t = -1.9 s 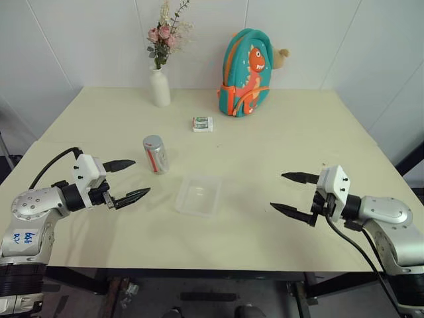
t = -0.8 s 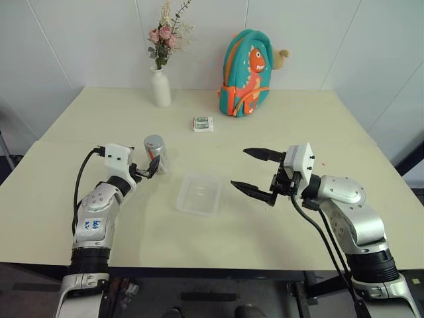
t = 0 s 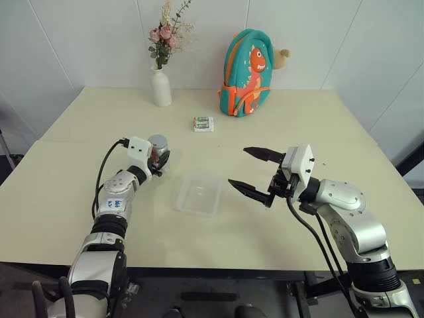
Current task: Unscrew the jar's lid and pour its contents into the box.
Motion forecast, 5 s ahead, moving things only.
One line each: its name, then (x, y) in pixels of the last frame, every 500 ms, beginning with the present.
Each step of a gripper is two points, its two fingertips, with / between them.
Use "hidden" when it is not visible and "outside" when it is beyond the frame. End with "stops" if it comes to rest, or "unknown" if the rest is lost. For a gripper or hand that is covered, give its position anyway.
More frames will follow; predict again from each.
silver jar with red stripe: (160, 155) (166, 155) (197, 167) (206, 171) (207, 177) (208, 186) (209, 196) (192, 188) (197, 186) (202, 185) (200, 184)
gray jar lid: (158, 141) (163, 138) (196, 149) (206, 153) (207, 159) (209, 168) (210, 178) (191, 171) (196, 168) (201, 167) (199, 166)
left gripper: (151, 146)/(170, 150) (167, 145)/(180, 155) (200, 155)/(210, 169) (209, 159)/(219, 175) (211, 165)/(220, 182) (213, 173)/(220, 193) (215, 182)/(221, 203) (198, 176)/(205, 194) (202, 174)/(210, 192) (207, 173)/(214, 191) (205, 172)/(213, 189)
right gripper: (243, 149)/(228, 180) (227, 133)/(211, 164) (198, 133)/(185, 164) (203, 132)/(188, 159) (204, 139)/(192, 165) (200, 152)/(195, 177) (196, 164)/(198, 189) (206, 150)/(206, 180) (194, 149)/(189, 178) (189, 149)/(182, 177) (225, 135)/(218, 160)

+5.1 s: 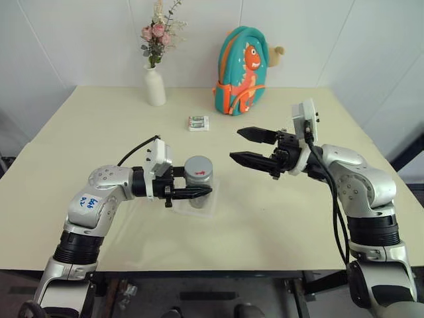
right gripper: (237, 131)/(229, 154) (203, 144)/(197, 172) (187, 148)/(179, 175) (200, 144)/(191, 171) (214, 139)/(205, 165) (197, 141)/(185, 168) (197, 145)/(187, 173) (208, 149)/(201, 176) (221, 152)/(218, 180) (200, 150)/(195, 176) (194, 152)/(190, 172)

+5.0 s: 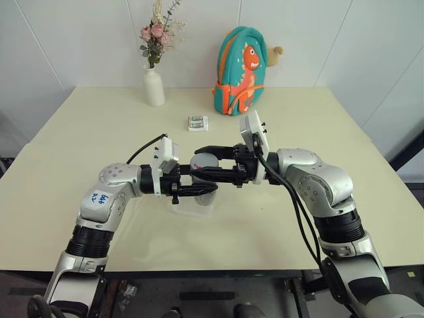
silver jar with red stripe: (205, 182) (205, 184) (191, 178) (187, 176) (164, 149) (163, 128) (189, 131) (180, 132) (132, 132) (117, 155) (113, 156)
gray jar lid: (204, 163) (233, 132) (290, 187) (293, 200) (297, 202) stops
small brown pellet: hidden hidden hidden hidden hidden hidden (203, 157) (211, 194) stops
small brown pellet: hidden hidden hidden hidden hidden hidden (198, 159) (197, 192) stops
left gripper: (210, 170)/(219, 187) (210, 173)/(219, 191) (195, 167)/(205, 182) (191, 165)/(202, 180) (164, 140)/(178, 153) (164, 113)/(159, 123) (192, 122)/(204, 129) (184, 122)/(195, 129) (123, 129)/(142, 133) (108, 147)/(127, 148) (91, 150)/(120, 156)
right gripper: (194, 152)/(190, 172) (225, 123)/(218, 135) (290, 176)/(274, 185) (292, 174)/(272, 187) (249, 150)/(241, 184) (252, 155)/(242, 184) (248, 149)/(236, 174) (249, 146)/(235, 171) (250, 151)/(237, 177) (253, 157)/(241, 184) (253, 160)/(244, 191)

